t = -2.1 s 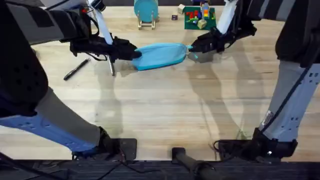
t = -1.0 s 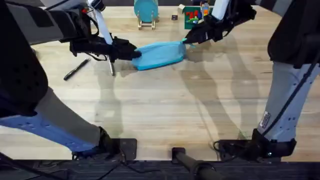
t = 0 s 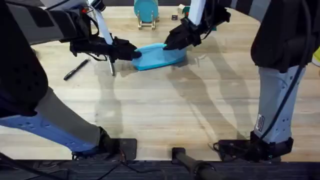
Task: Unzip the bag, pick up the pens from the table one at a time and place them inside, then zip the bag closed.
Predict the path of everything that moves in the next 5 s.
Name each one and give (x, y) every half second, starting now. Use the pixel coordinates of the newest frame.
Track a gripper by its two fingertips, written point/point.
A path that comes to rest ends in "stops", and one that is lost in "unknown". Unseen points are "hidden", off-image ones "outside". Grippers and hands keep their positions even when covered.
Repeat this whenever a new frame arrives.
robot's left gripper: (141, 52)/(141, 52) (141, 53)/(141, 53) (142, 53)/(142, 53) (142, 53)/(142, 53) (142, 53)/(142, 53) (143, 53)/(143, 53) (141, 47)/(149, 57) (135, 45)/(146, 52) (124, 44)/(140, 52) (118, 47)/(136, 55) (112, 47)/(133, 59)
robot's right gripper: (165, 47)/(165, 47) (154, 50)/(154, 50) (144, 52)/(143, 52) (139, 52)/(139, 52) (140, 53)/(138, 50) (142, 57)/(135, 43) (154, 45)/(151, 34) (166, 23)/(166, 15) (171, 9)/(173, 2) outside (196, 15)/outside

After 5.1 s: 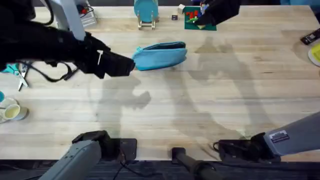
robot's right gripper: (196, 19)/(205, 1) (199, 11)/(199, 10) (195, 18)/(195, 18) (187, 26)/(187, 26) (179, 39)/(179, 39) (179, 44)/(179, 44) (178, 46)/(178, 46) (174, 53)/(174, 53) (176, 62)/(171, 47) (175, 61)/(171, 45) (176, 48)/(172, 28)

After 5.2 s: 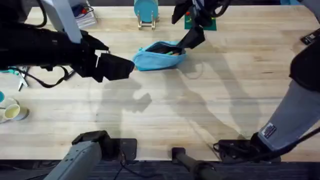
robot's left gripper: (109, 48)/(132, 62) (109, 48)/(132, 62) (109, 48)/(132, 62) (109, 49)/(132, 63) (109, 49)/(132, 63) (109, 52)/(131, 65) (97, 51)/(124, 59) (70, 41)/(101, 36) (87, 51)/(111, 45) (98, 64)/(119, 58) (101, 64)/(118, 59)
robot's right gripper: (176, 45)/(173, 23) (181, 37)/(178, 13) (189, 39)/(186, 16) (199, 29)/(199, 3) (204, 41)/(206, 13) (207, 58)/(213, 31) (199, 57)/(210, 38) stops

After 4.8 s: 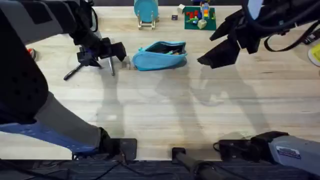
silver pen: (110, 62) (110, 62) (109, 62) (109, 62) (100, 44) (101, 30) (119, 26) (144, 28) (160, 32) (163, 41) (165, 45)
robot's left gripper: (100, 64)/(120, 59) (101, 64)/(117, 60) (109, 62)/(110, 62) (109, 62)/(109, 62) (103, 45)/(103, 45) (96, 29)/(96, 29) (129, 19)/(129, 19) (154, 23)/(154, 23) (161, 33)/(161, 33) (163, 42)/(163, 42) (169, 45)/(169, 45)

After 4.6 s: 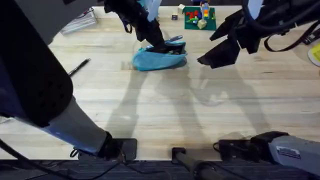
silver pen: (163, 42) (165, 45) (166, 49) (165, 51) (164, 53) (163, 53) hidden hidden hidden hidden hidden
robot's left gripper: (164, 42)/(164, 42) (168, 45)/(168, 45) (166, 49)/(166, 49) (166, 51)/(166, 51) (164, 43)/(169, 59) (163, 35)/(172, 51) (152, 18)/(166, 34) (129, 12)/(148, 28) (87, 23)/(111, 35) (62, 39)/(88, 48) (53, 54)/(77, 61)

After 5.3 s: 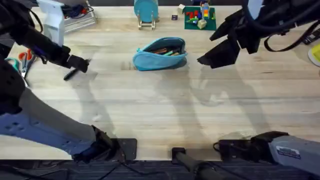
black pen: (77, 69) (77, 69) (79, 71) (74, 59) (67, 30) (106, 22) (128, 25) (149, 28) (163, 31) (166, 34) (166, 37)
robot's left gripper: (65, 63)/(84, 69) (73, 67)/(86, 71) (80, 69)/(80, 69) (76, 59)/(76, 59) (68, 31)/(68, 31) (107, 22)/(107, 22) (143, 25)/(143, 25) (157, 29)/(157, 29) (165, 32)/(165, 32) (166, 35)/(166, 35) (166, 38)/(166, 38)

